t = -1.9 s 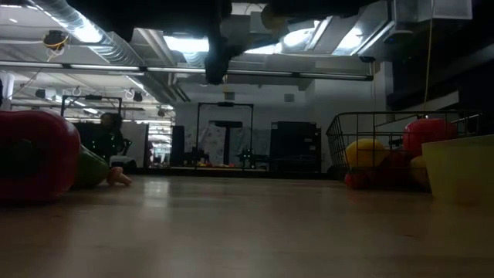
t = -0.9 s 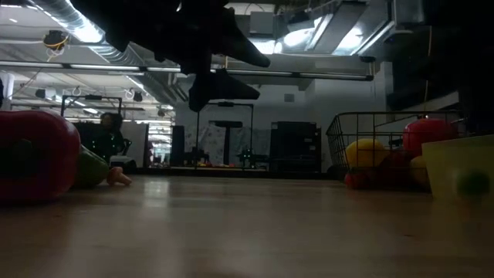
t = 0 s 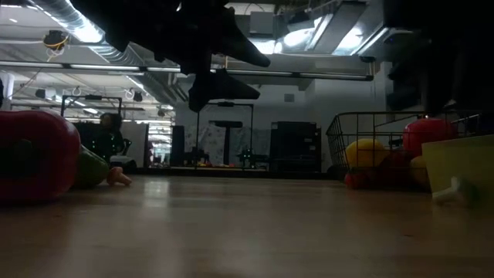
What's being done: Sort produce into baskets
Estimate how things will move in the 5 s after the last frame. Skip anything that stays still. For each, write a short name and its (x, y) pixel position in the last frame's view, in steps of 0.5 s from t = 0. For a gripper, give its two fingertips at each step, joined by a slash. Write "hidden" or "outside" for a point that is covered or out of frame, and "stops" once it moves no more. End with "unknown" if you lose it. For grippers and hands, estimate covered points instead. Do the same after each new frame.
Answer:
toy broccoli with pale stalk: (458, 192) (458, 192) (458, 192) (460, 193) (460, 170) hidden hidden hidden hidden hidden hidden
small orange toy ginger root: (118, 177) (118, 177) (118, 177) (118, 177) (118, 177) (118, 177) (118, 177) (118, 177) (118, 177) (121, 177) (145, 171)
robot's left gripper: (259, 96)/(267, 67) (259, 96)/(267, 68) (254, 103)/(263, 77) (255, 103)/(263, 77) (255, 103)/(263, 77) (254, 103)/(263, 76) (246, 107)/(254, 84) (151, 150)/(154, 142) (128, 168)/(129, 169) (112, 181)/(114, 184) (138, 181)/(140, 181)
robot's right gripper: (461, 89)/(433, 105) (427, 105)/(403, 117) (466, 174)/(437, 177) (485, 201)/(454, 199) (465, 187)/(463, 187) (491, 113)/(487, 113) outside outside outside/(487, 108) outside/(484, 108) (459, 110)/(418, 102)

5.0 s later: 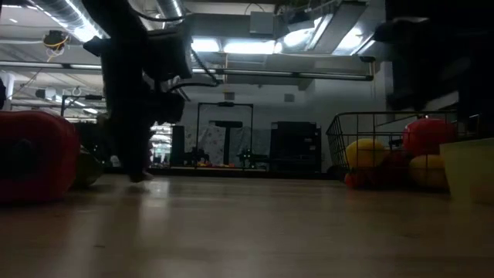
small orange toy ginger root: (140, 175) (226, 117) (244, 86) (244, 82) (243, 80) (242, 78) (273, 81) (369, 84) (484, 120) (484, 193) (484, 193)
robot's left gripper: (135, 181)/(136, 182) (225, 131)/(228, 121) (243, 97)/(245, 84) (243, 94)/(244, 81) (243, 93)/(244, 80) (247, 86)/(247, 71) (243, 99)/(244, 73) (241, 105)/(242, 72) (241, 104)/(241, 73) (223, 93)/(218, 63) (147, 102)/(149, 76)
robot's right gripper: (467, 110)/(424, 103) (359, 83)/(328, 68) (272, 66)/(257, 54) (255, 58)/(242, 50) (250, 56)/(246, 54) (249, 56)/(247, 55) (249, 55)/(248, 55) (382, 66)/(382, 66) outside outside outside

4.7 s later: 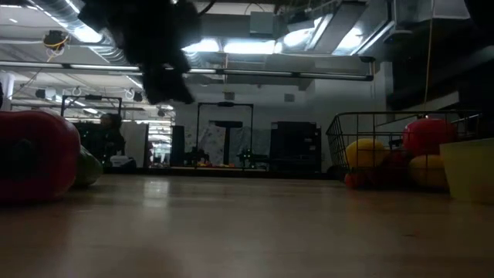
green toy corn cob: (77, 166) (77, 166) (77, 166) (77, 166) (77, 166) (77, 166) (77, 166) (82, 164) (113, 157) (144, 150) (236, 90)
robot's left gripper: (192, 100)/(188, 71) (133, 94)/(137, 68) (123, 96)/(127, 69) (94, 111)/(98, 73) (62, 122)/(94, 101) (68, 136)/(104, 123) (67, 165)/(103, 161) (60, 171)/(93, 170) (62, 170)/(87, 170) (123, 167)/(151, 155) (245, 102)/(260, 74)
robot's right gripper: outside outside outside outside outside outside outside outside outside outside (392, 12)/(391, 15)

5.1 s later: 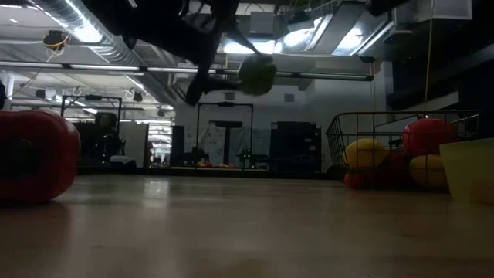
green toy corn cob: (257, 75) (266, 37) (266, 38) (266, 39) (266, 39) (266, 38) (267, 30) (267, 30) (269, 35) (272, 39) (302, 55)
robot's left gripper: (252, 90)/(265, 61) (260, 49)/(269, 19) (260, 51)/(270, 22) (260, 49)/(270, 20) (260, 49)/(270, 20) (261, 46)/(270, 16) (262, 42)/(271, 9) (262, 41)/(271, 9) (261, 48)/(271, 14) (261, 50)/(273, 15) (261, 54)/(275, 15)
robot's right gripper: (372, 3)/(376, 8) outside (300, 4)/(314, 15) (291, 12)/(311, 31) outside/(295, 18) outside/(289, 15) (254, 3)/(282, 20) (249, 11)/(272, 31) (252, 15)/(272, 33) (255, 20)/(274, 37) (279, 41)/(295, 53)

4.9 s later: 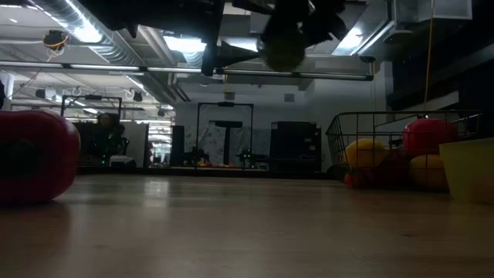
green toy corn cob: (284, 49) (375, 79) (423, 71) (456, 65) (486, 64) hidden hidden hidden hidden hidden hidden
robot's left gripper: (262, 54)/(275, 14) (260, 59)/(275, 21) (259, 62)/(274, 25) (255, 74)/(272, 40) (252, 86)/(269, 51) (248, 92)/(263, 50) (183, 101)/(191, 52) outside outside outside outside
robot's right gripper: (265, 32)/(283, 47) (365, 69)/(370, 78) (431, 66)/(426, 73) (459, 48)/(449, 60) outside outside outside outside outside outside (483, 75)/(440, 75)

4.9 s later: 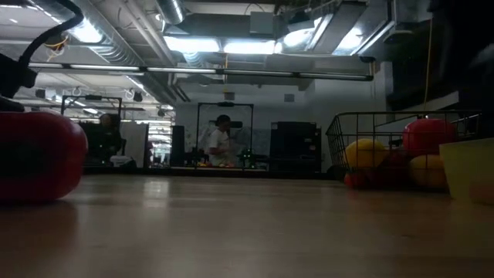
long dark eggplant: hidden hidden (66, 56) (165, 44) (209, 34) (211, 31) (211, 30) (251, 37) (404, 80) (474, 124) (480, 143)
robot's left gripper: outside outside (83, 75)/(68, 57) (191, 63)/(190, 44) (222, 47)/(221, 28) (223, 45)/(222, 26) (223, 55)/(222, 29) (211, 76)/(208, 51) (186, 91)/(180, 73) stops
robot's right gripper: outside/(453, 73) (406, 70)/(372, 74) (314, 42)/(300, 54) (254, 4)/(251, 27) outside/(238, 8) outside/(238, 2) outside/(238, 2) (273, 3)/(270, 11) (406, 36)/(394, 46) outside outside

